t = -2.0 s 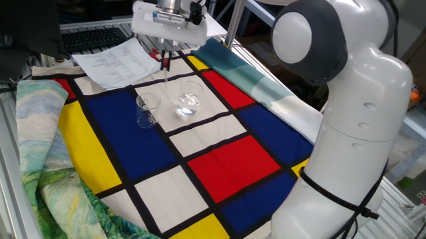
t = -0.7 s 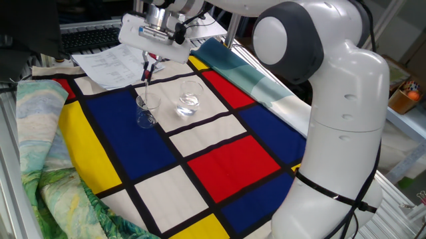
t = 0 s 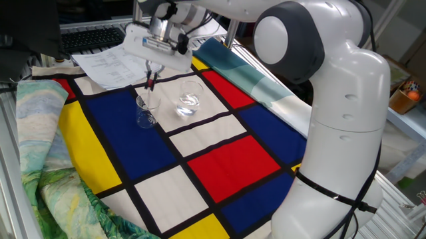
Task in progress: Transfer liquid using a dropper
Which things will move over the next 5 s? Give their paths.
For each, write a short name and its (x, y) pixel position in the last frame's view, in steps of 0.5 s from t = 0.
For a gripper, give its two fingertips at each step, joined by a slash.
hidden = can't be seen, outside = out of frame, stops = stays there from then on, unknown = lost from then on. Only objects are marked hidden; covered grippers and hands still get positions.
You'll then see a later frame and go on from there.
glass dropper with red bulb: (149, 94) (150, 99) (151, 102) (151, 106) (148, 112) stops
gripper: (149, 90)/(148, 90) (152, 96)/(151, 95) (154, 99)/(152, 99) (154, 101)/(152, 100) (154, 101)/(152, 101) (154, 101)/(152, 101) (166, 104)/(140, 98) (165, 100)/(139, 94) (165, 96)/(139, 88) (165, 96)/(139, 87) (166, 95)/(141, 85)

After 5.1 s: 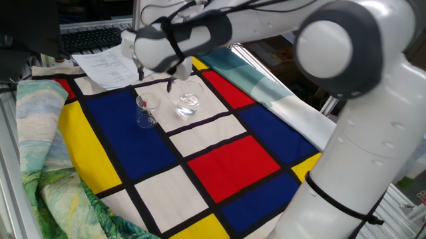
gripper: (167, 90)/(143, 80) (175, 81)/(152, 71) (173, 81)/(149, 71) (172, 81)/(149, 71) (173, 80)/(148, 72) (165, 86)/(140, 78) (152, 98)/(127, 87) (149, 104)/(125, 94) (149, 105)/(125, 96) stops

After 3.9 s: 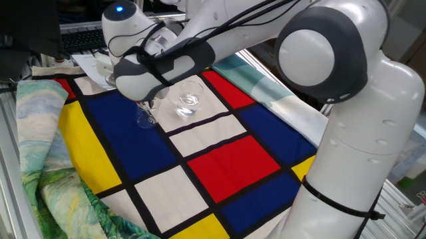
glass dropper with red bulb: (146, 110) (146, 110) (146, 110) (146, 110) (146, 110) (146, 110) (148, 104) (150, 97) (152, 91) (152, 88) (155, 80)
gripper: (149, 105)/(125, 96) (150, 105)/(125, 97) (150, 107)/(126, 99) (150, 107)/(126, 99) (150, 107)/(126, 99) (150, 107)/(126, 99) (140, 101)/(140, 101) (147, 88)/(147, 88) (151, 84)/(151, 84) (151, 83)/(151, 83) (155, 76)/(155, 76)

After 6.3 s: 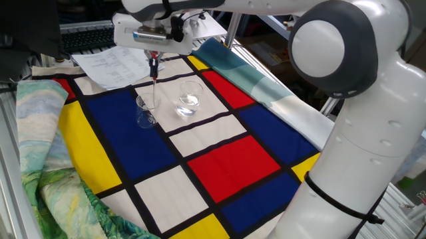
glass dropper with red bulb: (154, 80) (152, 82) (148, 89) (149, 92) (150, 95) (150, 98) (148, 100) (147, 101) (145, 102) (144, 103) (142, 104)
gripper: (154, 77)/(154, 77) (150, 80)/(150, 80) (146, 84)/(146, 84) (149, 86)/(149, 86) (150, 90)/(150, 90) (149, 95)/(149, 95) (148, 97)/(148, 97) (148, 97)/(148, 97) (148, 97)/(148, 97) (148, 97)/(148, 97) (161, 99)/(134, 95)

